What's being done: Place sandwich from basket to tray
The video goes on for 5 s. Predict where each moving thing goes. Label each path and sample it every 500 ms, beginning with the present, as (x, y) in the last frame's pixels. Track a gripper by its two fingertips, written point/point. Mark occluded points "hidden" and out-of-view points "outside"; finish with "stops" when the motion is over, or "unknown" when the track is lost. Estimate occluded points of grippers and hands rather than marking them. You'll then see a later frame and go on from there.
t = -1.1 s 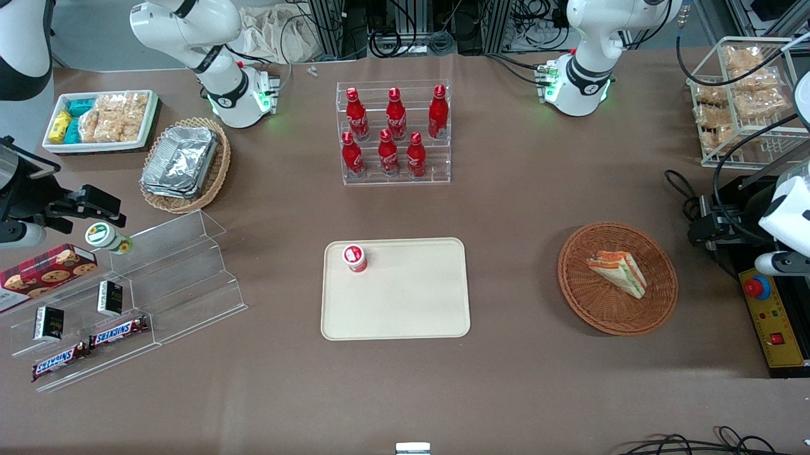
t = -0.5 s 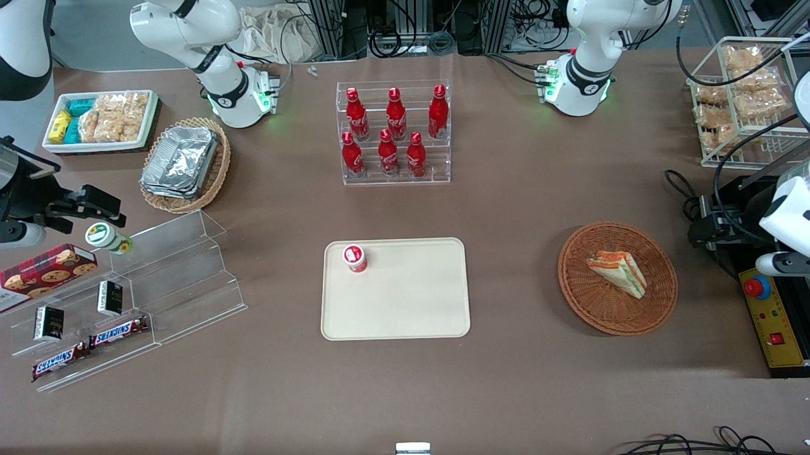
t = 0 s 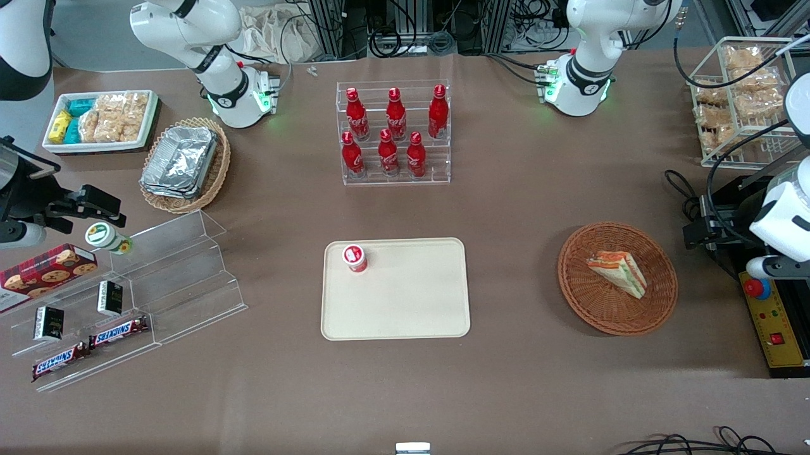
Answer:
wrapped triangular sandwich: (619, 272) (619, 272) (619, 272) (619, 272) (619, 272) (619, 272) (619, 272) (619, 272) (620, 270) (631, 260) (668, 236)
gripper: (687, 246)/(739, 245) (682, 242)/(733, 240) (677, 235)/(726, 232) (673, 237)/(719, 229) (661, 248)/(700, 231) (646, 272)/(676, 251) (627, 284)/(650, 261) (622, 283)/(643, 260) (616, 280)/(632, 263) (629, 266)/(635, 260) (670, 238)/(678, 232)

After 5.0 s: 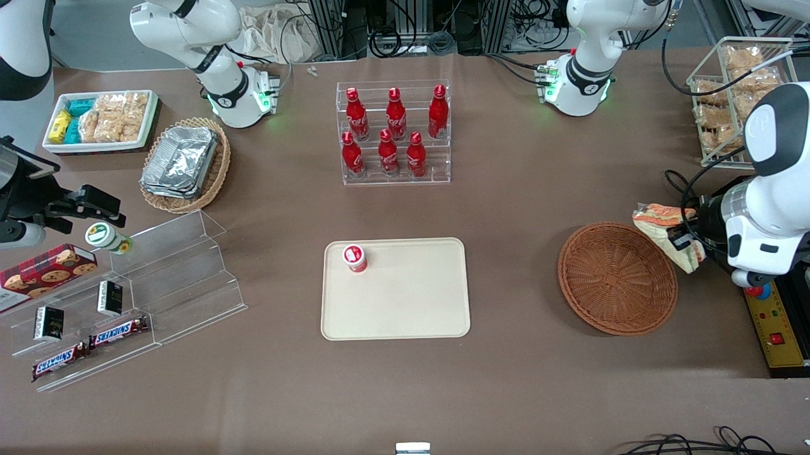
wrapped triangular sandwich: (672, 234) (639, 236) (602, 237) (565, 238) (530, 239) hidden hidden (444, 281) stops
gripper: (671, 238)/(678, 233) (649, 240)/(656, 237) (613, 238)/(620, 235) (565, 236)/(572, 235) (517, 233)/(524, 234) (465, 243)/(472, 244) (450, 262)/(456, 263) (443, 273)/(452, 275) (436, 273)/(468, 278) (497, 247)/(540, 247) (595, 233)/(645, 240)

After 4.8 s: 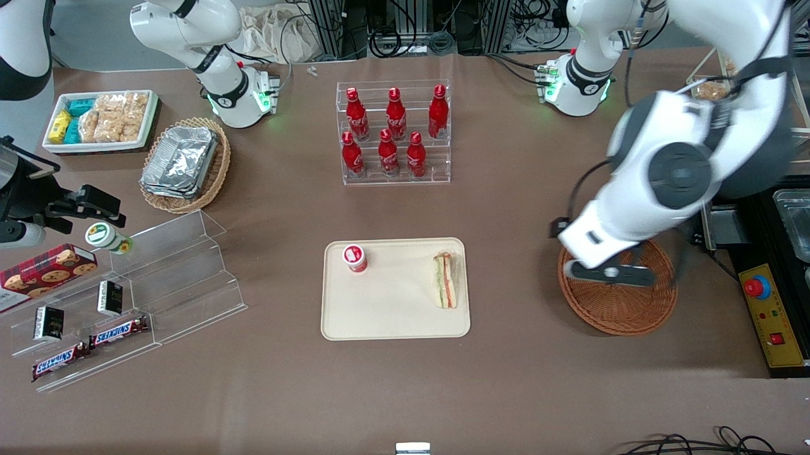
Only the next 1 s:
gripper: (560, 240)/(608, 245) (645, 231)/(698, 233) (659, 226)/(712, 227)

